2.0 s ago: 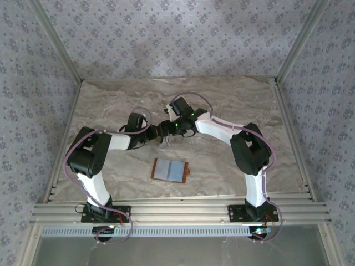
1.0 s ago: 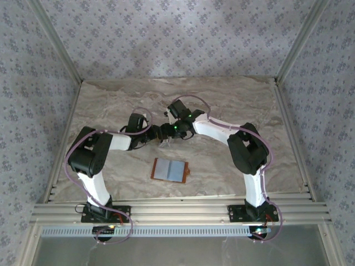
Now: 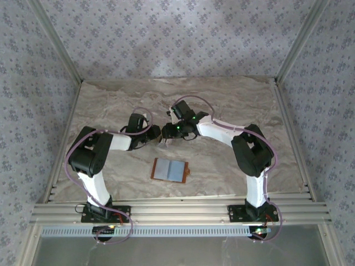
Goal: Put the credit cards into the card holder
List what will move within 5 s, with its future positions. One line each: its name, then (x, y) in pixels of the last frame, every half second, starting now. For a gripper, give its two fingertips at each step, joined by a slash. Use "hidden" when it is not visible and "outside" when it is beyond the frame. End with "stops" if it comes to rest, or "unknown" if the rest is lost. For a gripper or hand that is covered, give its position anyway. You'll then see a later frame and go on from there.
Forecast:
pale pink credit card: (169, 137) (170, 137) (173, 136) (177, 137) (182, 140) (181, 149) (175, 162) (175, 164) (174, 165) (173, 168) (173, 170)
robot's left gripper: (158, 132)/(160, 131) (158, 132)/(160, 131) (158, 132)/(160, 131) (157, 136)/(160, 135) (149, 137)/(155, 135) (151, 156)/(161, 156) (150, 162)/(159, 163) (149, 164)/(158, 164) (149, 164)/(159, 165) (150, 167)/(157, 168) (150, 168)/(156, 168)
robot's right gripper: (163, 135)/(169, 135) (166, 135)/(169, 135) (172, 135)/(173, 135) (177, 136)/(178, 136) (184, 138)/(184, 138) (185, 151)/(185, 151) (178, 166)/(178, 166) (177, 165)/(178, 165) (176, 167)/(177, 167) (177, 168)/(177, 168) (175, 172)/(176, 172)

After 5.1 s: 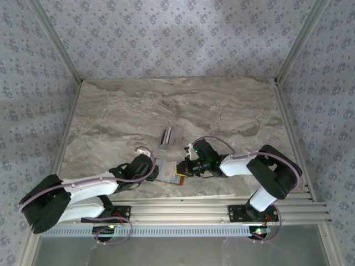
pale pink credit card: (172, 171) (173, 170) (171, 172) (170, 170) (169, 169) (166, 170) (163, 170) (160, 170) stops
robot's right gripper: (175, 172)/(175, 172) (176, 170)/(177, 170) (174, 173)/(174, 173) (172, 172)/(172, 172) (172, 169)/(172, 169) (169, 172)/(169, 172) (166, 171)/(166, 171) (163, 171)/(163, 171) (163, 171)/(166, 171) (164, 171)/(175, 170) (181, 164)/(188, 162)

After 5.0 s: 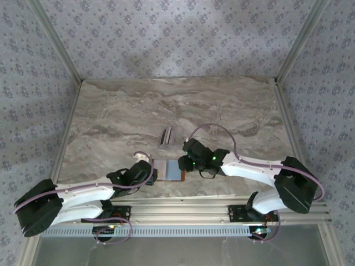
brown leather card holder: (168, 170) (168, 170) (168, 170) (168, 170) (168, 169) (166, 168) (164, 166) (167, 163) (169, 162) (169, 163) (172, 164)
robot's left gripper: (149, 171)/(155, 171) (149, 171)/(155, 171) (149, 171)/(155, 171) (149, 171)/(155, 171) (151, 170)/(157, 171) (153, 169)/(158, 170) (142, 171)/(148, 171) (137, 171)/(144, 171) (143, 169)/(150, 169) (151, 161)/(158, 162) (158, 164)/(164, 164)
robot's right gripper: (181, 164)/(188, 162) (175, 162)/(182, 159) (174, 163)/(180, 161) (182, 164)/(192, 161) (183, 164)/(184, 164) (162, 162)/(162, 162) (155, 162)/(155, 162) (148, 167)/(158, 164) (166, 157)/(170, 156) (169, 165)/(175, 163) (173, 166)/(179, 165)

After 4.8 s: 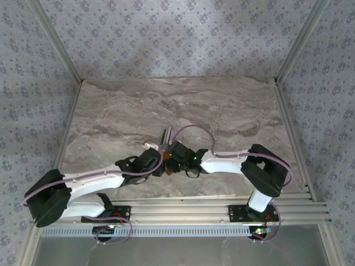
brown leather card holder: (170, 163) (174, 165) (174, 165) (174, 164) (177, 162) (185, 158) (193, 154) (190, 156) (184, 162) (184, 167) (185, 167)
robot's left gripper: (156, 163)/(163, 164) (158, 166)/(164, 167) (157, 166)/(163, 166) (158, 164)/(164, 165) (159, 167)/(165, 168) (159, 166)/(165, 167) (150, 169)/(161, 169) (143, 166)/(157, 166) (135, 165)/(149, 163) (144, 168)/(159, 168) (163, 163)/(178, 166)
robot's right gripper: (169, 165)/(176, 163) (174, 164)/(183, 162) (177, 163)/(189, 161) (175, 164)/(187, 161) (173, 164)/(186, 161) (170, 166)/(177, 164) (186, 159)/(188, 158) (200, 157)/(203, 156) (177, 171)/(189, 166) (188, 159)/(198, 156) (198, 159)/(205, 158)

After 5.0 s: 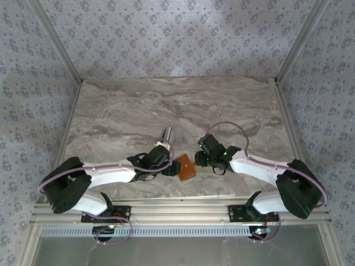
robot's right gripper: (198, 159)/(205, 158) (196, 158)/(201, 158) (196, 158)/(199, 158) (195, 159)/(197, 159) (194, 159)/(195, 159) (189, 161)/(189, 161) stops

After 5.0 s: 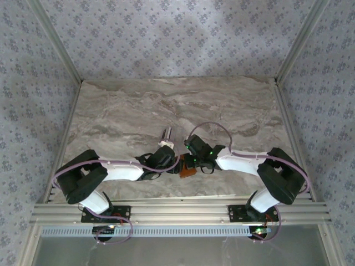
brown leather card holder: (186, 166) (186, 166) (186, 166) (186, 166) (186, 166) (186, 166) (184, 170) (183, 169) (181, 168) (178, 167) (174, 163)
robot's left gripper: (166, 160)/(180, 162) (166, 160)/(180, 162) (166, 160)/(180, 163) (166, 160)/(179, 163) (166, 160)/(179, 163) (166, 160)/(179, 163) (166, 160)/(179, 162) (165, 160)/(179, 162) (165, 160)/(178, 161) (154, 156)/(168, 156) (148, 155)/(163, 155)
robot's right gripper: (187, 161)/(187, 161) (187, 161)/(187, 161) (187, 161)/(187, 161) (187, 162)/(187, 162) (187, 162)/(187, 162) (187, 163)/(187, 163) (185, 168)/(186, 168) (185, 169)/(186, 169) (186, 169)/(186, 169) (181, 166)/(182, 165) (175, 161)/(178, 161)

